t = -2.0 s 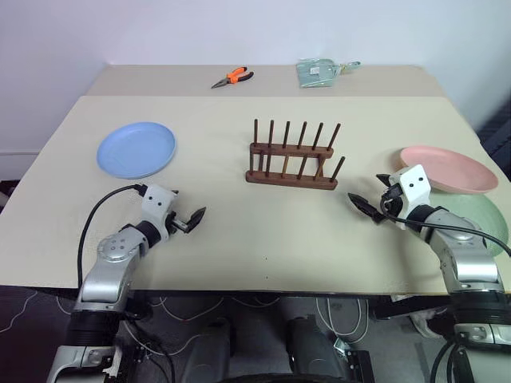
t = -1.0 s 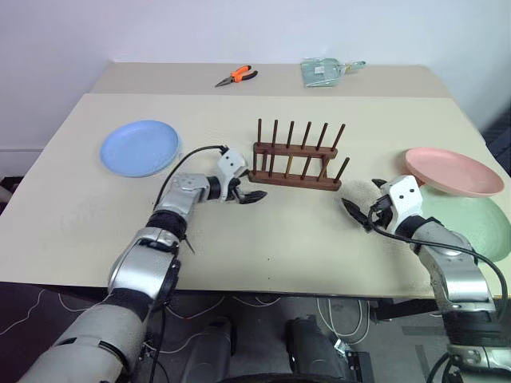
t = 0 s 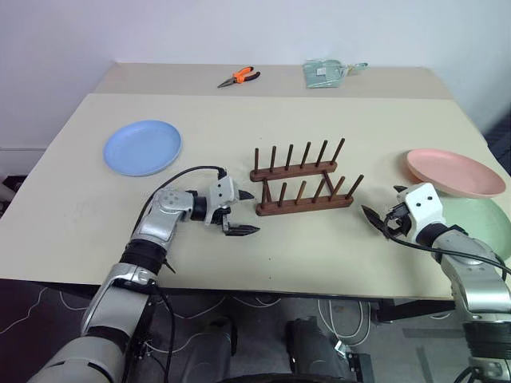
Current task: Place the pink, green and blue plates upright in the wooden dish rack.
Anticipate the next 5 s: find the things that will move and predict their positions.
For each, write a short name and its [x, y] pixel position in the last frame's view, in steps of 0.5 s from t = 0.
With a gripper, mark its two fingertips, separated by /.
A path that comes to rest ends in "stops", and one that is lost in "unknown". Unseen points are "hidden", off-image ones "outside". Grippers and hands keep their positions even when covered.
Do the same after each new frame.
wooden dish rack: [305, 181] [302, 181] [297, 163] [298, 155] stops
pink plate: [452, 172] [452, 172] [452, 172] [452, 172] [452, 172] [444, 93] [358, 89] [355, 101] [349, 121] [346, 128] [346, 128]
green plate: [461, 221] [461, 221] [461, 221] [461, 221] [461, 221] [461, 221] [461, 221] [461, 221] [461, 221] [461, 221] [477, 196]
left gripper: [260, 229]/[255, 197] [261, 235]/[259, 227] [265, 195]/[257, 186] [263, 193]/[258, 186] [300, 191]/[295, 180] [264, 179]/[262, 166] [250, 160]/[243, 152] [253, 176]/[248, 167] [262, 180]/[256, 171] [271, 184]/[266, 176] [272, 186]/[267, 177]
right gripper: [361, 205]/[393, 187] [350, 225]/[354, 220] [329, 190]/[335, 187] [376, 195]/[383, 195] [449, 177]/[452, 184] [418, 125]/[423, 124] [345, 110]/[351, 108] [346, 118]/[351, 116] [372, 170]/[384, 166] [405, 225]/[426, 217] [430, 196]/[438, 191]

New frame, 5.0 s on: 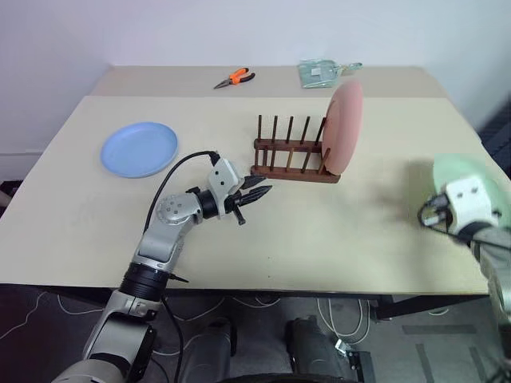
green plate: [477, 196] [361, 24] [307, 84] [306, 103] [308, 115] [310, 125] stops
blue plate: [141, 148] [141, 148] [141, 148] [141, 148] [142, 147] [140, 146] [184, 116] [228, 86] [243, 65] [251, 51] [261, 84]
left gripper: [272, 186]/[267, 177] [240, 176]/[234, 169] [240, 179]/[234, 172] [206, 174]/[201, 171] [164, 167]/[160, 169] [129, 162]/[126, 168] [157, 131]/[153, 135] [184, 101]/[181, 101] [173, 112]/[165, 113] [143, 155]/[126, 154] [185, 170]/[168, 164]
right gripper: [430, 196]/[438, 191] [372, 0]/[368, 0] [303, 67]/[308, 66] [285, 93]/[297, 79] [265, 117]/[287, 88] [249, 140]/[279, 99] [243, 135]/[262, 114] [238, 130]/[245, 130] [230, 117]/[237, 120] [228, 89]/[242, 84] [241, 90]/[260, 91]

